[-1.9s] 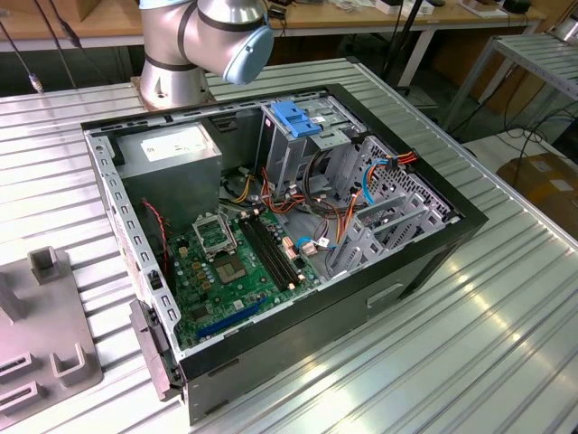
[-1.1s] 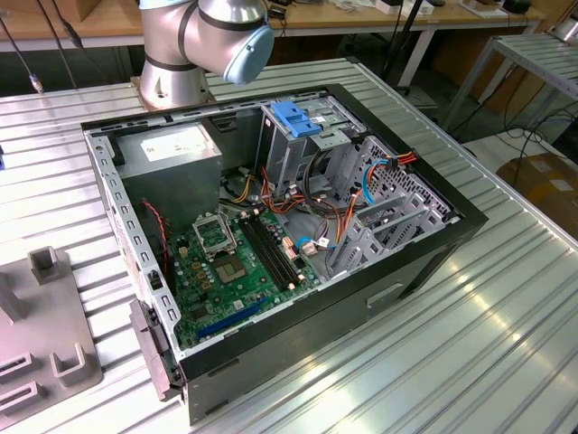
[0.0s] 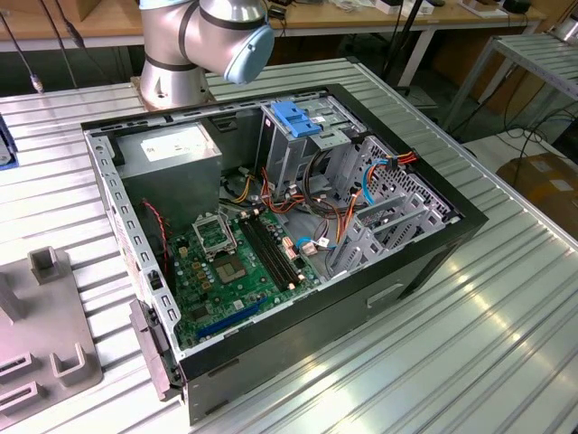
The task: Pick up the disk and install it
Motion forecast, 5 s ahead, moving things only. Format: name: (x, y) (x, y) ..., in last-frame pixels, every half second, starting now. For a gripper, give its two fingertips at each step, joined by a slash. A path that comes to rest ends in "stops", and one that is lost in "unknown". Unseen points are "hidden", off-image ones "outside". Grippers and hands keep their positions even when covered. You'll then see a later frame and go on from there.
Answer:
hard disk in blue caddy: (5, 143) (7, 136) (9, 129) (10, 122) (12, 115) (13, 109) (15, 102) (16, 96) (18, 92) (20, 88) (23, 86)

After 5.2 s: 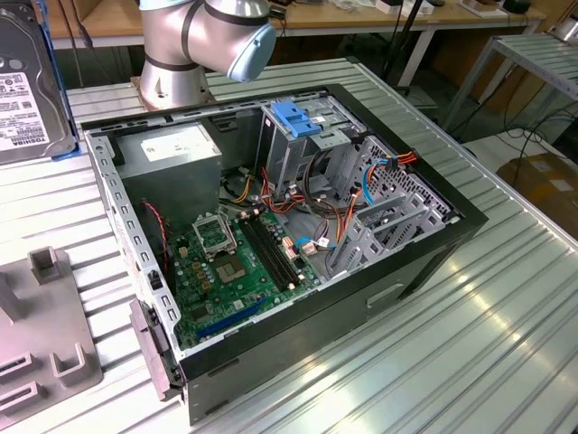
hard disk in blue caddy: (23, 85) (36, 83) (46, 82) (51, 82) (56, 81) (61, 81) (67, 81) (73, 81) (78, 80) (83, 80) (88, 80)
gripper: outside outside outside outside/(4, 63) (5, 46)/(9, 63) (12, 46)/(16, 63) (19, 46)/(24, 63) (28, 46)/(33, 62) (35, 45)/(40, 62) (42, 45)/(48, 62) (49, 45)/(55, 61)

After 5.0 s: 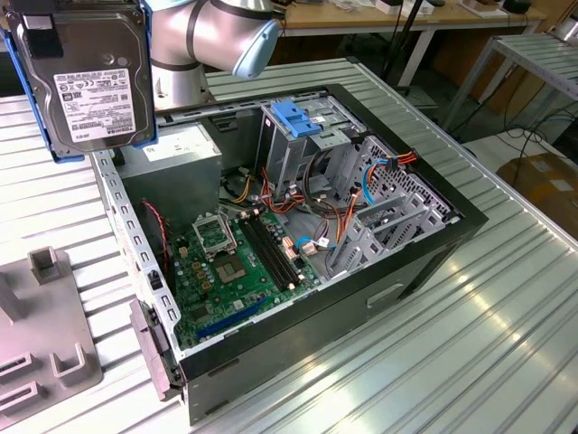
hard disk in blue caddy: (88, 80) (96, 79) (106, 78) (118, 77) (131, 76) (142, 75) (154, 75) (163, 75) stops
gripper: (49, 45)/(55, 61) (55, 45)/(62, 61) (71, 44)/(78, 60) (84, 43)/(92, 59) (101, 43)/(109, 58) (113, 42)/(122, 57) (125, 41)/(134, 56) (132, 41)/(141, 56) stops

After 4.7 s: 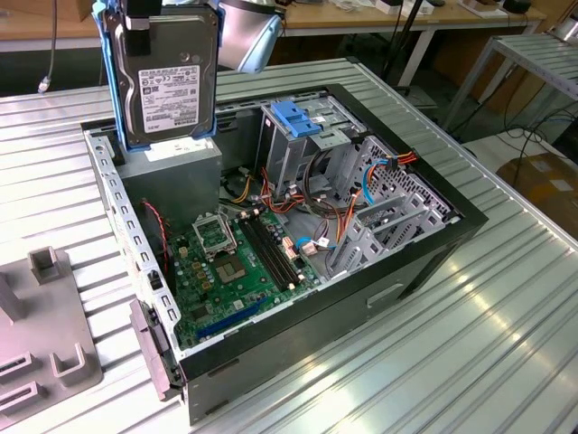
hard disk in blue caddy: (163, 76) (166, 79) (168, 82) (170, 85) (175, 87) (182, 88) (191, 89) (198, 89) (205, 92) (216, 93) (228, 95)
gripper: (133, 42)/(142, 57) (134, 45)/(144, 60) (137, 48)/(146, 63) (139, 52)/(148, 67) (142, 55)/(151, 71) (151, 55)/(161, 70) (163, 54)/(173, 69) (169, 54)/(179, 69) (175, 58)/(185, 73) (190, 58)/(202, 73) (204, 60)/(216, 75)

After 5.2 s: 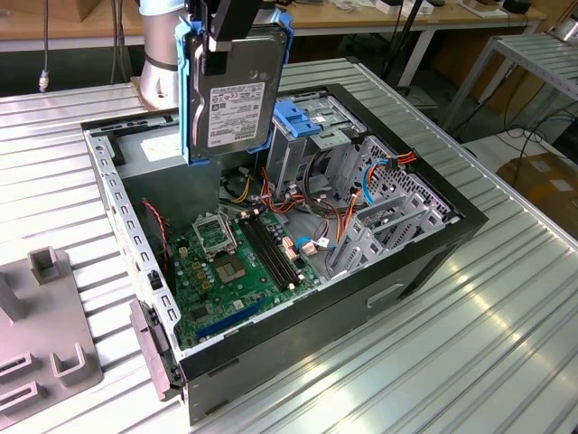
hard disk in blue caddy: (232, 95) (233, 96) (234, 97) (234, 97) (236, 99) (238, 102) (240, 105) (242, 108) (245, 110) (247, 114) (250, 116)
gripper: (205, 60)/(217, 75) (206, 60)/(217, 75) (206, 60)/(217, 75) (207, 62)/(219, 77) (209, 64)/(221, 80) (211, 67)/(223, 82) (213, 69)/(225, 85) (216, 73)/(228, 89) (218, 76)/(231, 92) (220, 78)/(233, 94) (223, 81)/(236, 98)

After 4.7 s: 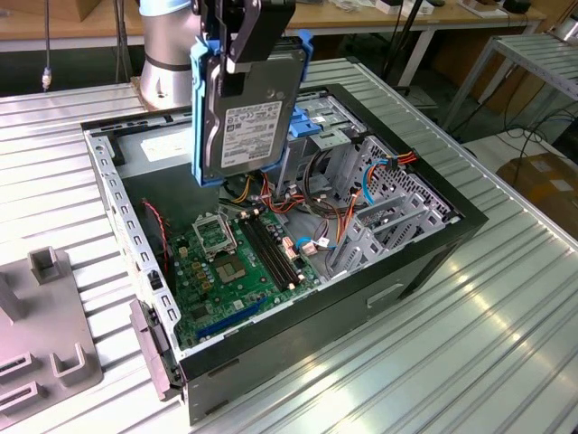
hard disk in blue caddy: (248, 115) (251, 117) (254, 118) (261, 118) (267, 118) (273, 118) (279, 120) (284, 124) (290, 128) (295, 132) (300, 136)
gripper: (221, 79)/(234, 96) (224, 82)/(237, 99) (225, 84)/(238, 101) (225, 84)/(238, 101) (228, 84)/(241, 101) (243, 82)/(257, 99) (256, 84)/(270, 100) (261, 88)/(275, 105) (265, 92)/(280, 109) (271, 97)/(286, 114) (277, 102)/(292, 119)

